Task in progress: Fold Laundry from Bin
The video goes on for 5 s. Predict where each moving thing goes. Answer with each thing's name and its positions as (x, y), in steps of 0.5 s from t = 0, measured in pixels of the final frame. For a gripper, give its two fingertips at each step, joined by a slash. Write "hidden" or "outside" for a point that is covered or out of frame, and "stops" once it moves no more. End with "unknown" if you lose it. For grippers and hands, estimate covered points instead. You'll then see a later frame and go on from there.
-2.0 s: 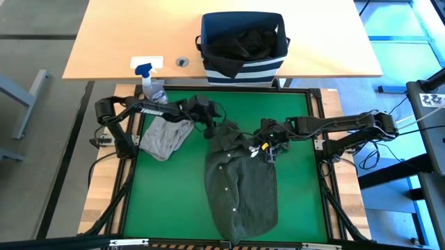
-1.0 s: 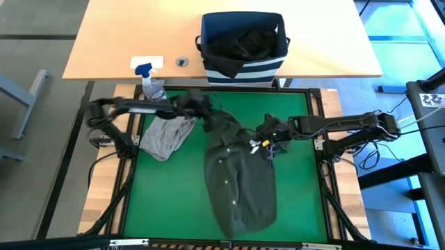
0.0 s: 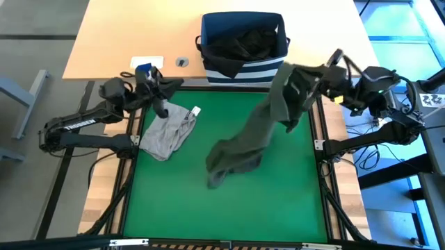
dark green button-up shirt: (259, 127) (256, 136) (252, 144) (252, 146) (251, 145) (246, 133) (233, 117) (227, 120) (229, 126) (231, 132) (230, 137)
robot's left gripper: (184, 82)/(184, 82) (214, 102)/(216, 108) (235, 120)/(235, 129) (240, 125)/(238, 134) (244, 131)/(243, 135) (215, 109)/(215, 109) (167, 76)/(167, 76) (174, 76)/(175, 76) (173, 104)/(173, 105) (158, 84)/(158, 84) (185, 95)/(185, 96)
robot's right gripper: (292, 68)/(292, 67) (276, 104)/(276, 103) (267, 107)/(267, 107) (264, 108)/(264, 108) (264, 109)/(264, 108) (269, 97)/(269, 96) (286, 63)/(286, 63) (283, 67)/(284, 66) (280, 105)/(280, 104) (296, 89)/(296, 88) (265, 89)/(265, 88)

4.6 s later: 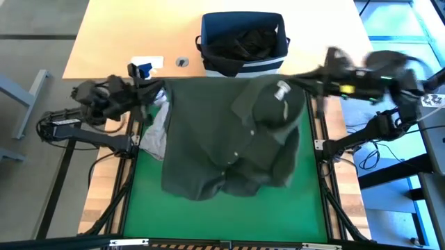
dark green button-up shirt: (232, 133) (229, 137) (227, 142) (225, 146) (225, 146) (227, 150) (229, 156) (230, 162) (231, 174) stops
robot's left gripper: (165, 79)/(165, 79) (186, 98)/(187, 99) (185, 94)/(186, 95) (191, 117)/(192, 123) (188, 166)/(189, 170) (185, 184)/(186, 188) (193, 196)/(194, 200) (182, 216)/(183, 219) (179, 237)/(180, 240) (204, 175)/(204, 178) (204, 125)/(206, 129)
robot's right gripper: (289, 78)/(289, 78) (262, 90)/(262, 89) (259, 81)/(260, 80) (253, 113)/(258, 107) (247, 177)/(248, 170) (251, 201)/(251, 193) (270, 218)/(269, 210) (263, 209)/(263, 201) (275, 221)/(273, 213) (275, 159)/(278, 151) (270, 137)/(275, 133)

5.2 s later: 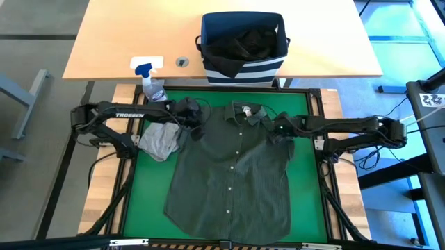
dark green button-up shirt: (231, 174) (231, 174) (231, 174) (231, 174) (231, 174) (231, 174) (231, 171) (233, 166) stops
robot's left gripper: (203, 121)/(204, 125) (201, 114)/(203, 117) (175, 121)/(177, 123) (165, 120)/(168, 122) (176, 114)/(179, 115) (183, 125)/(186, 127) (187, 131)/(190, 133) (196, 114)/(199, 116) (196, 119)/(198, 122) (192, 113)/(195, 115) (206, 131)/(207, 135)
robot's right gripper: (274, 131)/(280, 127) (267, 107)/(273, 102) (257, 126)/(261, 121) (254, 126)/(258, 121) (253, 129)/(256, 124) (253, 137)/(256, 132) (264, 146)/(266, 140) (274, 130)/(276, 123) (284, 126)/(288, 121) (289, 128)/(293, 123) (265, 152)/(267, 146)

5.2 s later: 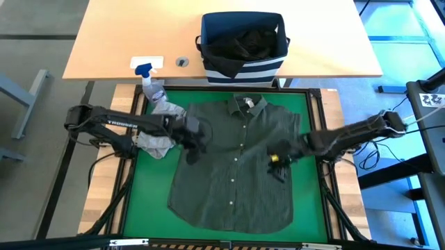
dark green button-up shirt: (234, 165) (234, 165) (240, 173) (243, 173) (245, 174) (243, 169) (238, 162) stops
robot's left gripper: (206, 149)/(207, 153) (195, 188)/(195, 192) (190, 207)/(190, 211) (203, 197)/(203, 201) (218, 135)/(220, 138) (211, 120)/(213, 122) (210, 115)/(212, 117) (235, 130)/(236, 132) (243, 130)/(245, 132) stops
robot's right gripper: (267, 173)/(268, 166) (276, 203)/(277, 195) (292, 217)/(292, 209) (292, 205)/(292, 197) (273, 142)/(278, 136) (272, 139)/(278, 135) (270, 137)/(274, 133) (265, 151)/(270, 146) (265, 164)/(269, 159) (273, 180)/(276, 174) (271, 167)/(274, 161)

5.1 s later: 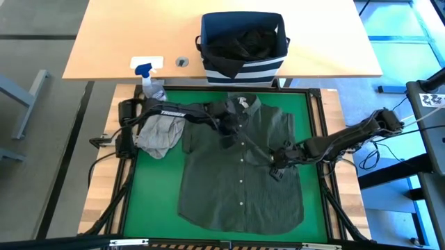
dark green button-up shirt: (240, 165) (238, 158) (237, 157) (237, 157) (237, 157) (237, 157) (237, 157) (236, 160) (236, 160) (237, 164) (238, 174)
robot's left gripper: (236, 134)/(237, 138) (220, 120)/(222, 124) (229, 130)/(229, 134) (229, 153)/(227, 161) (197, 200)/(195, 210) (189, 199)/(187, 208) (186, 201)/(184, 207) (178, 209)/(178, 210) (179, 209)/(178, 209) (181, 211)/(181, 211) (186, 236)/(186, 236)
robot's right gripper: (269, 166)/(272, 160) (268, 169)/(271, 163) (265, 172)/(268, 166) (263, 183)/(264, 175) (279, 234)/(275, 221) (277, 233)/(273, 221) (278, 221)/(275, 209) (280, 221)/(277, 209) (280, 215)/(278, 208) (280, 212)/(280, 212) (292, 238)/(292, 238)

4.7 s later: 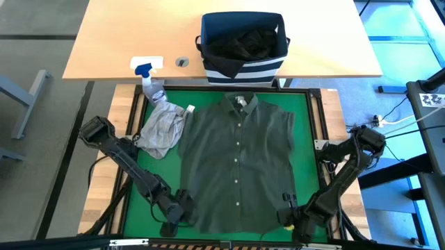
dark green button-up shirt: (237, 166) (238, 180) (238, 168) (238, 150) (238, 147) (237, 144) (238, 151) (238, 168) (237, 160) (237, 152) (236, 148)
robot's left gripper: (186, 223)/(186, 223) (184, 242)/(184, 242) (196, 202)/(196, 202) (194, 138)/(194, 138) (193, 125)/(193, 125) (196, 114)/(196, 114) (189, 165)/(189, 165) (181, 209)/(181, 209) (189, 162)/(189, 163) (187, 134)/(187, 134) (185, 120)/(185, 120)
robot's right gripper: (282, 221)/(282, 221) (296, 242)/(296, 242) (293, 207)/(293, 207) (293, 138)/(293, 138) (284, 129)/(285, 129) (285, 121)/(285, 121) (283, 172)/(283, 172) (296, 212)/(296, 212) (289, 166)/(289, 166) (289, 136)/(289, 136) (287, 125)/(287, 125)

